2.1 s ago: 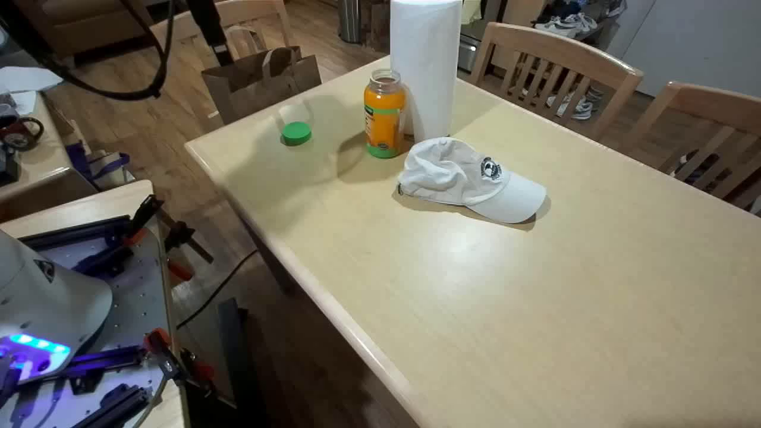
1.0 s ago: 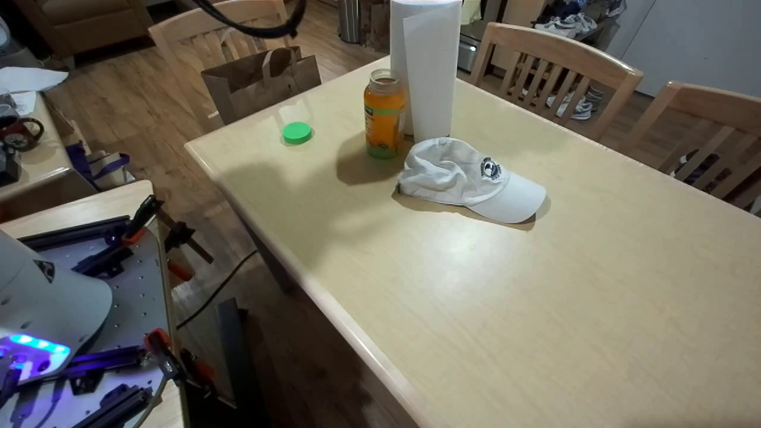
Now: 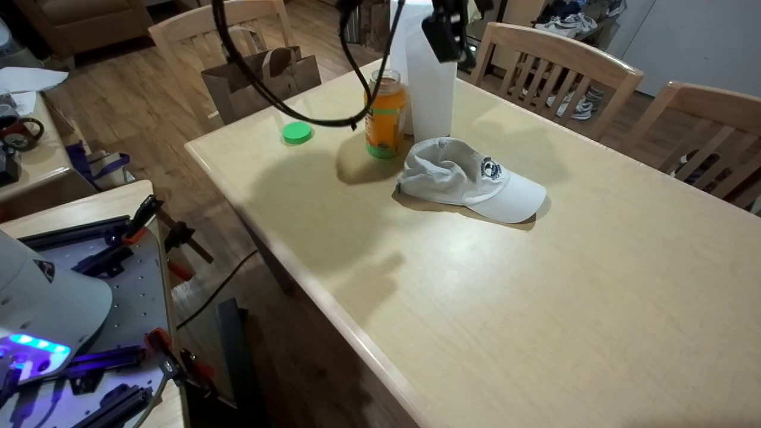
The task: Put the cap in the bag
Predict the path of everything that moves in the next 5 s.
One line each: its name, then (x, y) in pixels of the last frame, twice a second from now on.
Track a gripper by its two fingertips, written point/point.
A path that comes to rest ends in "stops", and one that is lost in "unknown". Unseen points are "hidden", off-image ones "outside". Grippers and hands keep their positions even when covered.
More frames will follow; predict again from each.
gripper: (470, 66)/(487, 14) (495, 135)/(522, 86) (446, 162)/(480, 129) (397, 139)/(427, 113) (416, 171)/(440, 142) (427, 181)/(447, 150) (431, 166)/(447, 136) (437, 185)/(453, 157) (442, 205)/(454, 185) (451, 199)/(455, 192) (455, 198)/(456, 196)

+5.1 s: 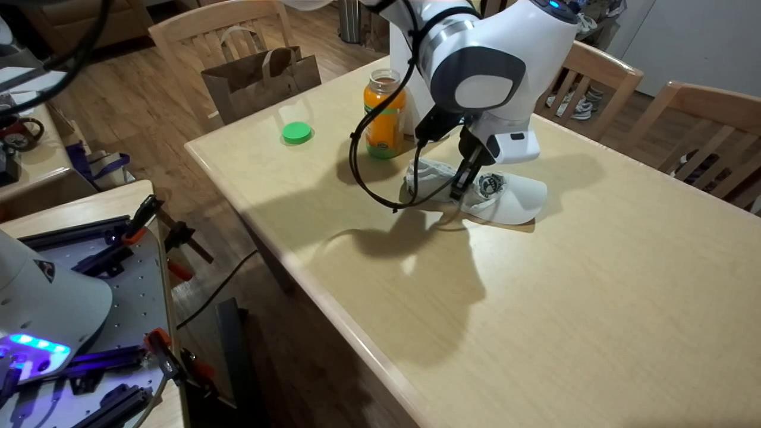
white baseball cap: (474, 191) (477, 186) (474, 133) (467, 76) (409, 25) (326, 7) (278, 15) (263, 29) (248, 42) (219, 51) (188, 60)
gripper: (455, 198)/(456, 196) (457, 188)/(459, 186) (457, 135)/(458, 133) (445, 79)/(447, 76) (396, 24)/(397, 21) outside (256, 40)/(256, 39) (251, 59)/(250, 58) (250, 50)/(250, 49) (218, 34)/(217, 33) (192, 57)/(190, 56)

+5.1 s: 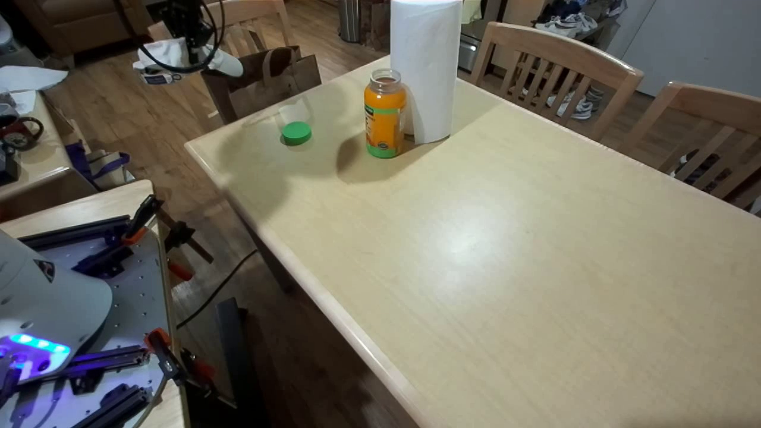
white baseball cap: (184, 61) (203, 79) (222, 74) (244, 55) (261, 56) (261, 63) (252, 67) (243, 72) (238, 66) (234, 59) (231, 51)
gripper: (194, 63)/(192, 62) (211, 81)/(209, 81) (233, 73)/(232, 72) (256, 48)/(255, 48) (272, 45)/(272, 45) (273, 64)/(273, 64) (255, 60)/(254, 61) (243, 68)/(243, 69) (246, 82)/(246, 82) (237, 59)/(236, 60) (232, 44)/(232, 45)

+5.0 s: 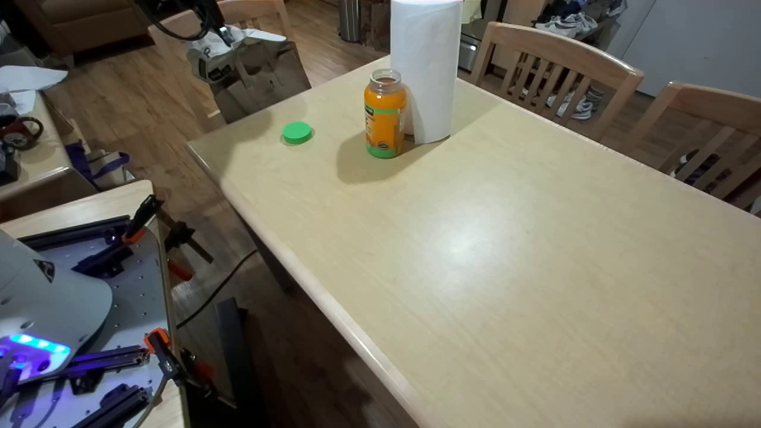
white baseball cap: (231, 51) (227, 42) (222, 32) (236, 28) (242, 34) (247, 42) (251, 50) (243, 48) (239, 49) (241, 58) (241, 65)
gripper: (232, 44)/(232, 45) (229, 33)/(229, 35) (224, 22)/(224, 23) (237, 17)/(237, 18) (252, 20)/(252, 21) (258, 36)/(258, 37) (251, 41)/(251, 42) (241, 39)/(241, 40) (238, 39)/(238, 40) (240, 50)/(240, 51) (240, 57)/(241, 59)

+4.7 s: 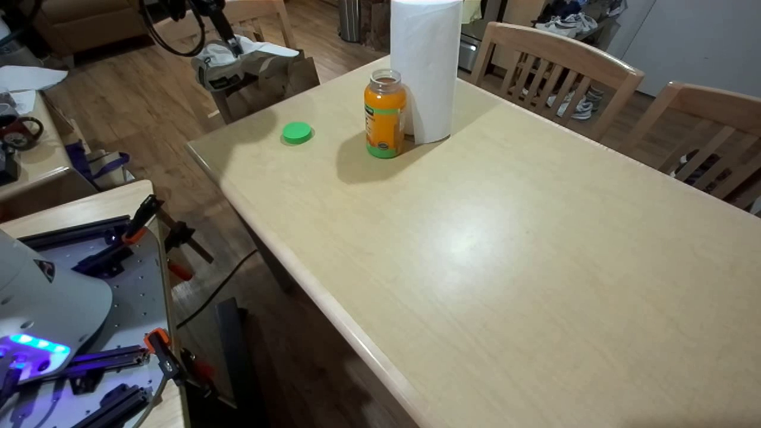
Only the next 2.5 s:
gripper: (241, 56)/(241, 56) (236, 54)/(238, 59) (224, 35)/(230, 46) outside/(219, 3) outside outside

